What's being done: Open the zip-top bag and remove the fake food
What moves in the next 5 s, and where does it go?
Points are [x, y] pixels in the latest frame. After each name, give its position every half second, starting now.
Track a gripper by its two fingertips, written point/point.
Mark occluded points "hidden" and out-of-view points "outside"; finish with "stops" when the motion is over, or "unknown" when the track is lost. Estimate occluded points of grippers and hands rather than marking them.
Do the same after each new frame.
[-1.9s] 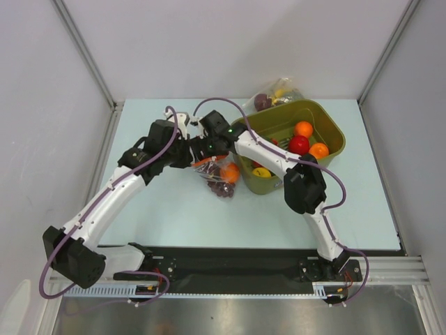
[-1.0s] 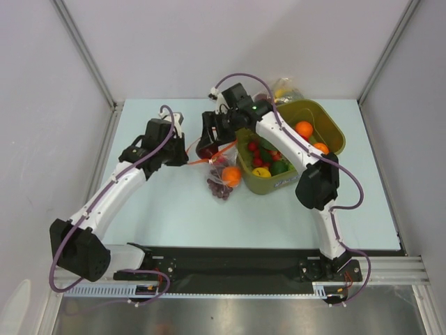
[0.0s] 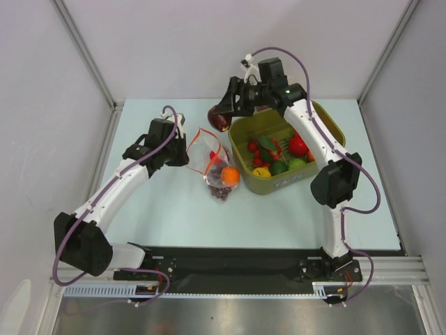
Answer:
dark red fake apple: [220, 118] [252, 122] [284, 127] [284, 139] [283, 136] [282, 133] hidden [282, 133] stops
robot's left gripper: [188, 159]/[188, 159] [189, 157]/[189, 157] [189, 155]/[189, 155] [189, 155]/[189, 155] [189, 155]/[189, 155] [188, 151]/[188, 151] [187, 149]/[187, 149] [185, 151]/[185, 151] [185, 152]/[185, 152] [189, 153]/[189, 153] [191, 154]/[191, 154]
robot's right gripper: [216, 112]/[227, 115] [253, 105]/[267, 107] [282, 120]/[298, 122] [278, 121]/[298, 123] [278, 119]/[299, 121] [250, 105]/[271, 105] [192, 137]/[208, 132] [194, 155]/[211, 150] [204, 164]/[220, 157] [198, 173]/[210, 166] [206, 181]/[219, 173]

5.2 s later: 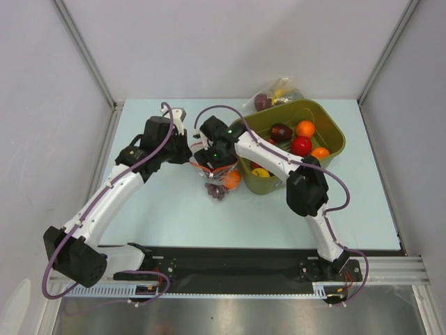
purple fake grapes: [217, 187] [217, 189] [214, 190] [210, 189] [208, 190] [199, 179] [217, 178] [215, 186] stops
fake orange: [231, 179] [233, 184] [231, 186] [226, 186] [224, 187] [218, 182] [234, 175] [234, 182] stops
robot's left gripper: [191, 153]/[191, 153] [192, 153]/[192, 153] [192, 153]/[192, 153] [193, 154]/[193, 154] [192, 155]/[192, 155] [192, 156]/[192, 156] [193, 165]/[193, 165] [191, 180]/[191, 180] stops
robot's right gripper: [209, 180]/[224, 171] [213, 184]/[229, 174] [209, 187]/[224, 178] [206, 187]/[215, 181] [206, 182]/[206, 182] [204, 165]/[204, 165] [219, 164]/[219, 164] [212, 167]/[222, 163] [215, 171]/[225, 167] [217, 174]/[223, 172] [216, 177]/[222, 175]

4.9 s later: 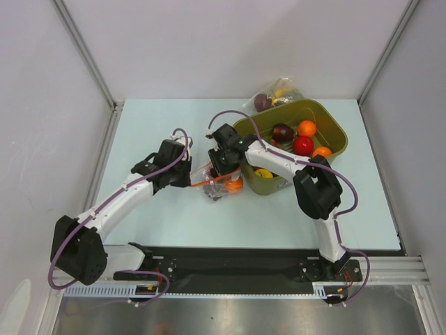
clear zip-top bag with orange zipper: [219, 180] [218, 179] [217, 168] [223, 165] [224, 164] [222, 163] [224, 164] [224, 164] [225, 164] [224, 165] [215, 162]
purple fake grapes: [214, 186] [213, 185] [211, 176] [217, 173] [216, 172] [213, 172] [215, 174] [216, 176] [218, 174] [217, 168] [214, 159]
fake orange: [233, 183] [233, 181] [231, 177] [236, 174] [235, 172] [229, 171] [232, 173] [233, 173] [233, 176] [227, 178] [214, 174]
pink fake peach: hidden hidden hidden [225, 156] [223, 155] [220, 152] [219, 154] [218, 155] [218, 157] stops
robot's left gripper: [189, 181]/[189, 181] [189, 181]/[189, 181] [193, 172]/[193, 172] [193, 170]/[197, 171] [196, 179]/[212, 182] [198, 186]/[214, 187] [204, 183]/[214, 183] [216, 191]/[218, 191] [211, 194]/[211, 194] [204, 195]/[204, 195] [184, 192]/[184, 192]
robot's right gripper: [217, 177]/[222, 175] [216, 179]/[217, 178] [215, 163]/[215, 163] [222, 157]/[222, 157] [219, 159]/[219, 159] [217, 158]/[217, 158] [221, 161]/[221, 161] [221, 161]/[221, 161] [224, 160]/[224, 160] [227, 158]/[227, 158] [231, 152]/[231, 152]

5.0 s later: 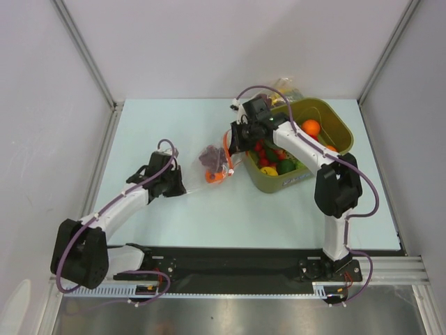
purple fake grapes: [213, 159] [221, 153] [230, 147] [244, 134] [279, 115] [289, 151] stops
fake orange: [215, 174] [208, 174] [202, 174] [203, 173] stops
robot's right gripper: [230, 153]/[230, 153] [228, 149]/[228, 149] [230, 133]/[230, 133] [245, 121]/[245, 121] [288, 101]/[288, 101] [296, 127]/[310, 130] [295, 117]/[312, 120] [241, 135]/[249, 132] [235, 143]/[242, 140] [235, 144]/[242, 141] [220, 159]/[227, 155]

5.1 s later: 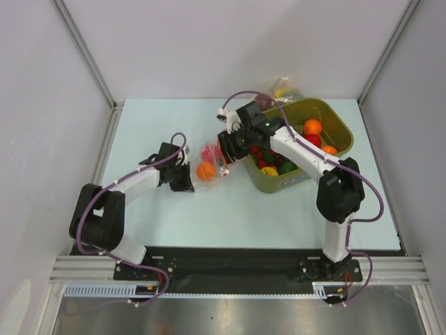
fake orange: [206, 171] [210, 170] [206, 166] [204, 164] [197, 163] [199, 166] [201, 169] [201, 170] [203, 169] stops
pink fake peach: [210, 154] [210, 151] hidden hidden [201, 150] [201, 150] [201, 151] [201, 151] stops
robot's left gripper: [193, 190]/[193, 190] [201, 191]/[201, 191] [202, 192]/[202, 192] [202, 193]/[202, 193] [194, 190]/[194, 190] [193, 188]/[193, 188] [182, 183]/[196, 183] [178, 165]/[193, 162] [192, 169]/[195, 168] [195, 172]/[195, 172] [196, 175]/[196, 175]
robot's right gripper: [220, 164]/[226, 160] [209, 166]/[219, 160] [202, 172]/[214, 165] [200, 171]/[210, 165] [207, 164]/[210, 162] [208, 157]/[214, 154] [210, 161]/[217, 157] [211, 161]/[218, 157] [208, 163]/[216, 158] [204, 169]/[216, 163] [199, 168]/[210, 162]

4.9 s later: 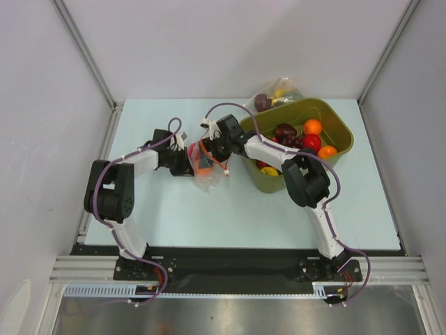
clear zip-top bag with orange zipper: [208, 164] [208, 162] [209, 161] [212, 161] [212, 159] [215, 158] stops
fake orange: [203, 166] [203, 165] [203, 165] [211, 164] [214, 151] [282, 122] [318, 133] [312, 145] [314, 148] [316, 146] [312, 148]
robot's right gripper: [199, 168]/[211, 162] [197, 167]/[209, 161] [199, 165]/[208, 161] [206, 164]/[216, 160] [211, 150]/[222, 146] [282, 109]/[297, 110] [320, 129]/[337, 134] [318, 128]/[341, 133] [249, 125]/[266, 121] [228, 147]/[241, 141] [224, 152]/[235, 145]

